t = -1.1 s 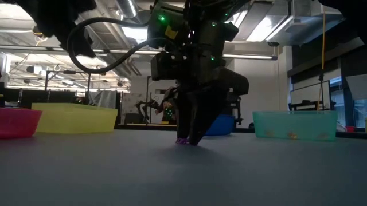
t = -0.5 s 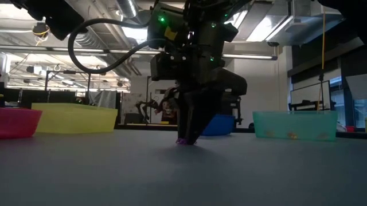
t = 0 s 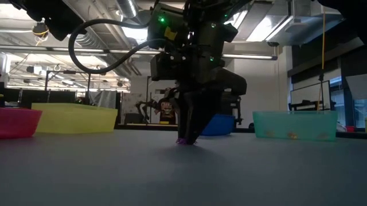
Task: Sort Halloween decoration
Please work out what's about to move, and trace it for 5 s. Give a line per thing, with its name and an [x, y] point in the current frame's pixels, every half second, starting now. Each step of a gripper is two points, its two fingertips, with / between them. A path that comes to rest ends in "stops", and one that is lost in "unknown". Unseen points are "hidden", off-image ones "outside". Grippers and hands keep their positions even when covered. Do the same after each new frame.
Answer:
small purple Halloween decoration: [185, 141] [175, 128] hidden hidden hidden hidden hidden hidden hidden hidden hidden
robot's left gripper: [88, 32]/[82, 22] [88, 32]/[82, 23] [89, 32]/[84, 24] [90, 27]/[86, 20] [91, 28]/[87, 20] [91, 28]/[87, 20] [91, 28]/[87, 21] [96, 18]/[93, 10] [111, 11]/[108, 4] [96, 22]/[95, 16] [96, 36]/[93, 31]
robot's right gripper: [190, 145]/[184, 144] [181, 132]/[175, 132] [107, 60]/[106, 64] outside outside outside outside outside outside outside [219, 36]/[219, 36]

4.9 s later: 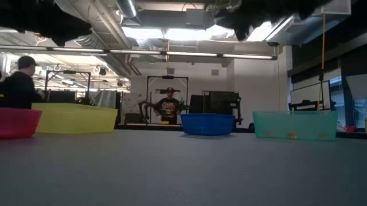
robot's left gripper: [93, 30]/[91, 25] [98, 57]/[97, 54] [97, 61]/[96, 59] [92, 67]/[90, 65] [91, 69]/[90, 67] [91, 68]/[90, 66] [91, 70]/[89, 68] [94, 54]/[89, 51] [97, 47]/[92, 44] [98, 49]/[94, 46] [99, 50]/[96, 48]
robot's right gripper: [216, 23]/[216, 23] [224, 50]/[223, 51] [230, 55]/[230, 55] [258, 59]/[258, 59] [270, 73]/[269, 73] [275, 79]/[275, 80] [277, 94]/[277, 94] [278, 95]/[278, 95] [282, 87]/[282, 87] [292, 51]/[292, 51] [292, 54]/[292, 54]

